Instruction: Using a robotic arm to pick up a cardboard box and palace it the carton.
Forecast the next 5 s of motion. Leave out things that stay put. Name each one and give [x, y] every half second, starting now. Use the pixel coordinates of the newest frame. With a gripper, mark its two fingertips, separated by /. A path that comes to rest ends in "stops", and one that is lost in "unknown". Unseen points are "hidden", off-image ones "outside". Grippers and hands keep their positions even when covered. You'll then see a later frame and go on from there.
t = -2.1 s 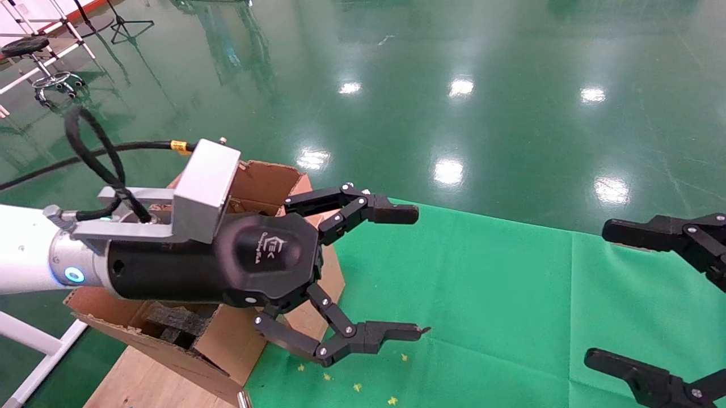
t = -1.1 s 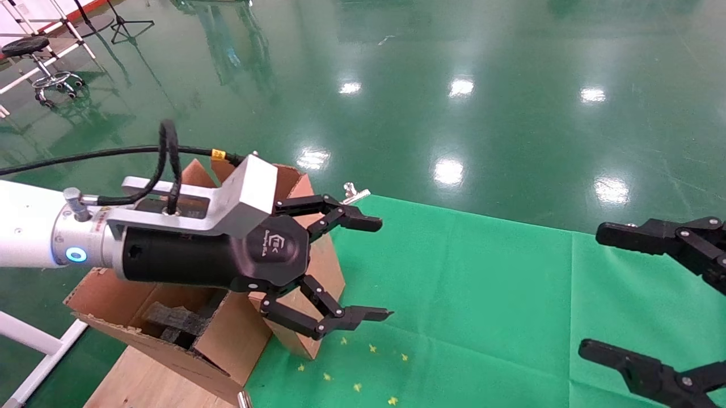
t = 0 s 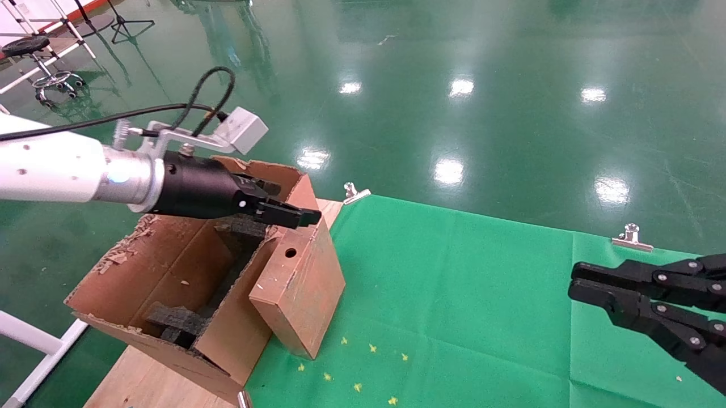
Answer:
small brown cardboard box: [297, 284] [297, 284] [297, 284] [295, 269] [289, 229] [283, 189] [226, 170] [154, 197] [161, 229] [167, 258] [172, 269]
left gripper: [316, 212]/[319, 218] [320, 228]/[323, 235] [323, 244]/[327, 252] [321, 238]/[324, 247] [309, 197]/[310, 206] [297, 157]/[296, 166] [237, 139]/[233, 147] [162, 169]/[157, 175] [166, 198]/[160, 205] [176, 235]/[175, 241] [181, 248]/[179, 255]
right gripper: [573, 271]/[569, 289] [573, 270]/[569, 289] [573, 270]/[569, 290] [577, 264]/[572, 299] [588, 250]/[577, 322] [599, 236]/[583, 345] [604, 230]/[586, 356] stops

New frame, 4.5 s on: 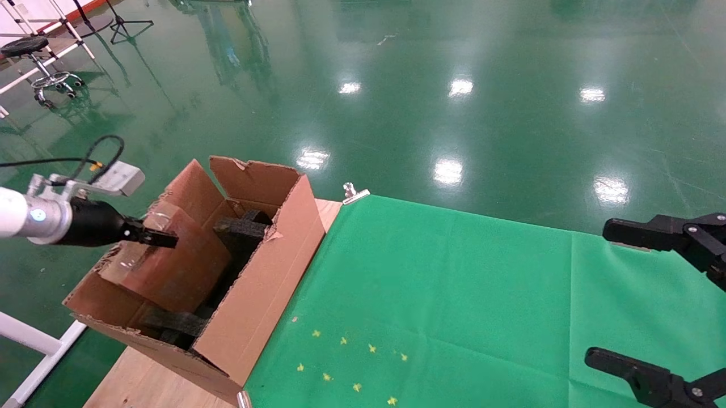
small brown cardboard box: [167, 258] [172, 269] [181, 272] [213, 293] stops
left gripper: [176, 235]/[175, 241] [181, 248]/[179, 255] [185, 246]/[181, 252] [190, 234]/[188, 240] [200, 179]/[196, 185] [205, 178]/[207, 188] [242, 155]/[271, 187] [308, 161]/[332, 209] [370, 193]/[383, 283] [421, 222]/[424, 350] [419, 218]/[423, 342]

